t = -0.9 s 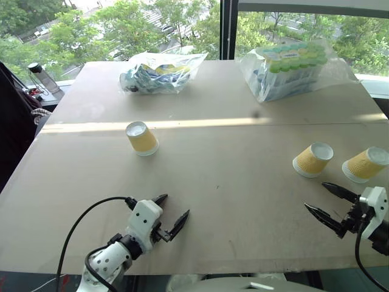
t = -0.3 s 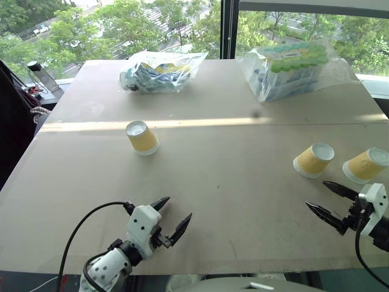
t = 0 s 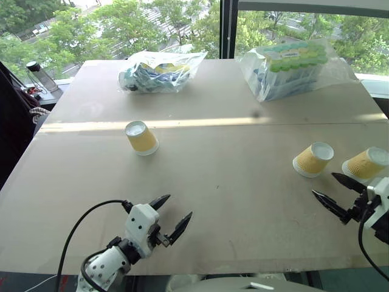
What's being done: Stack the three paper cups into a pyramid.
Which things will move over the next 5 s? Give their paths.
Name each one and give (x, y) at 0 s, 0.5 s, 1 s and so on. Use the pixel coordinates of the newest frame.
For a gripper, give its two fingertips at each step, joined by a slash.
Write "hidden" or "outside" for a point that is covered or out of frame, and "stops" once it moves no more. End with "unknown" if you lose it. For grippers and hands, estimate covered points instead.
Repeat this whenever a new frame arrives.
yellow paper cup: (312, 160) (311, 158) (305, 155) (259, 144) (213, 134) (212, 134) (211, 134) (211, 134) (209, 134) stops
yellow paper cup: (365, 165) (364, 163) (364, 163) (363, 162) (362, 161) (360, 159) (359, 159) (361, 159) (327, 145) (269, 132) (245, 134)
yellow paper cup: (142, 138) (139, 139) (139, 139) (137, 140) (136, 141) (134, 141) stops
left gripper: (171, 195)/(193, 212) (194, 161)/(205, 196) (196, 165)/(207, 201) (174, 161)/(190, 189) (153, 156)/(174, 177) (207, 144)/(220, 173) (232, 140)/(242, 173) (232, 139)/(243, 172) (212, 141)/(227, 167) (184, 149)/(206, 167) (176, 151)/(200, 167)
right gripper: (312, 190)/(331, 173) (307, 165)/(328, 152) (298, 155)/(317, 145) (261, 151)/(278, 137) (224, 147)/(239, 129) (306, 146)/(340, 135) (350, 139)/(379, 140) (357, 142)/(375, 146) (321, 133)/(339, 133) (260, 124)/(279, 119) (232, 127)/(251, 118)

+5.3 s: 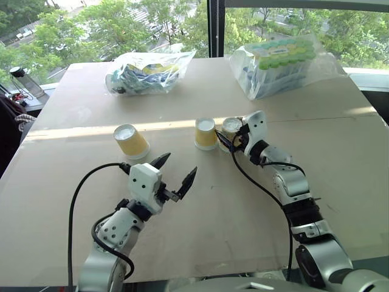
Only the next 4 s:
yellow paper cup: (230, 134) (238, 134) stops
yellow paper cup: (132, 142) (134, 141) (137, 139) (136, 138) (135, 137) (190, 108) (229, 98) (227, 108) (229, 108)
left gripper: (171, 153)/(197, 167) (153, 163)/(184, 173) (125, 143)/(157, 146) (121, 134)/(147, 134) (121, 129)/(139, 126) (183, 94)/(199, 102) (226, 79)/(240, 95) (224, 88)/(239, 106) (224, 86)/(239, 106)
right gripper: (215, 130)/(235, 118) (233, 141)/(252, 126) (249, 171)/(261, 144) (253, 173)/(266, 144) (254, 169)/(269, 141) (278, 160)/(298, 135) (293, 155)/(317, 131) stops

